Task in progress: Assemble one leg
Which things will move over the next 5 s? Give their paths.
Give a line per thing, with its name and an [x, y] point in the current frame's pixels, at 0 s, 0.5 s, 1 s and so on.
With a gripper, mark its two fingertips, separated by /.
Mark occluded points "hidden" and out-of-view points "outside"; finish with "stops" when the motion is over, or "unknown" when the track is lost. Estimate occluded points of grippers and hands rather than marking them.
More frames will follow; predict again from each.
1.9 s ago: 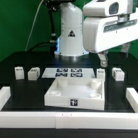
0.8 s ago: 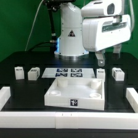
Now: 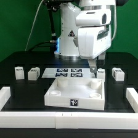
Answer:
white square tabletop: [76, 94] [76, 94] [76, 94] [76, 94] [75, 95] [74, 95] [90, 98] [105, 102] stops
gripper: [95, 71]/[101, 65] [89, 78]/[89, 73] [83, 82]/[84, 76] [82, 88]/[84, 81] [83, 86]/[83, 83] [83, 85]/[83, 84] [92, 88]/[92, 87] [103, 92]/[102, 91] [103, 93]/[102, 91] [104, 96]/[101, 88] [102, 86]/[101, 79]

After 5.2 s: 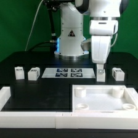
gripper: [101, 75]/[103, 70] [98, 74]/[104, 69] [98, 71]/[115, 69] [106, 70]/[124, 69] [107, 68]/[125, 68] [108, 70]/[124, 68] [108, 71]/[125, 70] [108, 70]/[125, 71] [110, 70]/[127, 70] [110, 71]/[127, 71] [108, 73]/[125, 73]

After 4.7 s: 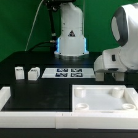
white table leg: [118, 74] [118, 74] [117, 74] [119, 56] [120, 56] [121, 59] [125, 57] [127, 59] [128, 65] [129, 73] [129, 81]
gripper: [109, 73]/[126, 73] [112, 73]/[122, 73] [113, 73]/[120, 73] [114, 57]/[122, 57] [118, 53]/[126, 53] [112, 58]/[120, 58] [118, 58]/[127, 57] [121, 58]/[130, 57] [121, 60]/[131, 59] [115, 68]/[125, 67] [121, 79]/[132, 79]

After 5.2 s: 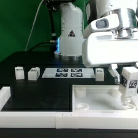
white table leg: [129, 85] [131, 89] [131, 94] stops
gripper: [122, 83]/[133, 82] [124, 87]/[135, 86] [124, 93]/[135, 92] [121, 93]/[137, 92] [117, 94]/outside [117, 84]/outside [118, 85]/outside [117, 88]/outside [123, 88]/[135, 86] [123, 87]/[136, 87] [127, 86]/[137, 90]

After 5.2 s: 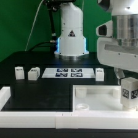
gripper: [126, 86]/outside [118, 87]/outside [120, 90]/outside [126, 89]/[137, 87] [126, 88]/outside [130, 88]/outside [122, 86]/outside [121, 90]/outside [127, 89]/[137, 88] [127, 88]/outside [128, 88]/outside

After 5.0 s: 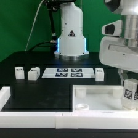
gripper: [128, 88]/outside [122, 87]/outside [120, 90]/outside [125, 90]/[137, 90] [124, 89]/[137, 91] [127, 90]/[137, 93] [125, 88]/outside [121, 90]/outside [120, 92]/outside [125, 92]/outside [126, 91]/outside

